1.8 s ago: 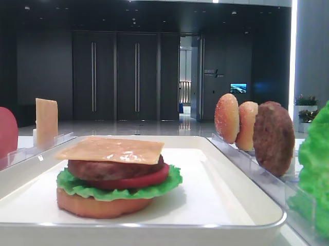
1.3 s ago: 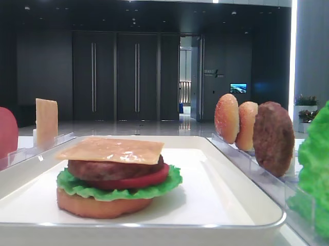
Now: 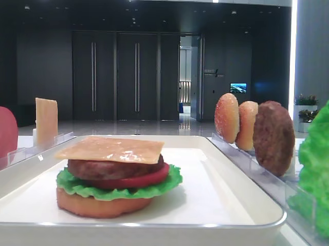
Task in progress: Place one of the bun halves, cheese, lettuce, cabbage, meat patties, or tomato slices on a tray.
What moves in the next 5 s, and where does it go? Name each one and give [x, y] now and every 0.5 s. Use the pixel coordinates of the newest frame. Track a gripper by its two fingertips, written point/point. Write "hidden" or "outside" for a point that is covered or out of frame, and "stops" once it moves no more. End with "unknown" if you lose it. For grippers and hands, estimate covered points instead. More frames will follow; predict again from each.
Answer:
sesame top bun half: [227, 118] [227, 118] [227, 118] [227, 118] [227, 118] [227, 118] [227, 118] [227, 118] [227, 118] [226, 113] [224, 108]
black robot gripper: outside outside [280, 48]/[311, 52] [256, 43]/[287, 47] [228, 41]/[257, 45] [216, 64]/[243, 67] [214, 82]/[241, 85] [213, 96]/[240, 99] [211, 101]/[237, 104] [211, 98]/[234, 101] [211, 95]/[231, 96]

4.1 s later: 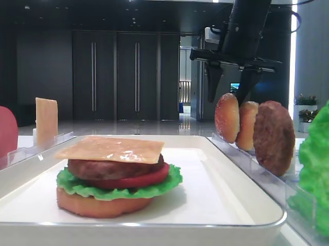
sesame top bun half: [227, 118] [225, 112] [223, 107] [222, 102] [214, 64] [204, 26] [210, 4] [216, 2] [174, 12] [136, 38] [98, 64]
black robot gripper: [211, 101]/[237, 105] [211, 98]/[234, 100] [211, 94]/[231, 96] [211, 90]/[228, 91] [204, 51]/[222, 53] [199, 26]/[217, 28] outside outside outside outside [78, 38]/[105, 63]

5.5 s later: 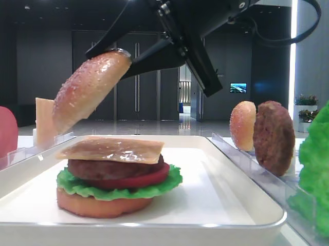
sesame top bun half: [91, 92] [94, 109] [97, 111] [97, 112] [104, 122] [111, 132] [113, 137] stops
black robot gripper: [87, 55]/[116, 78] [90, 72]/[120, 95] [94, 74]/[124, 96] [94, 74]/[123, 102] [101, 82]/[138, 115] [108, 91]/[154, 128] [121, 94]/[164, 129] [131, 61]/[176, 93] [169, 29]/[213, 52] [236, 21]/[277, 32] [305, 33]/[328, 39]

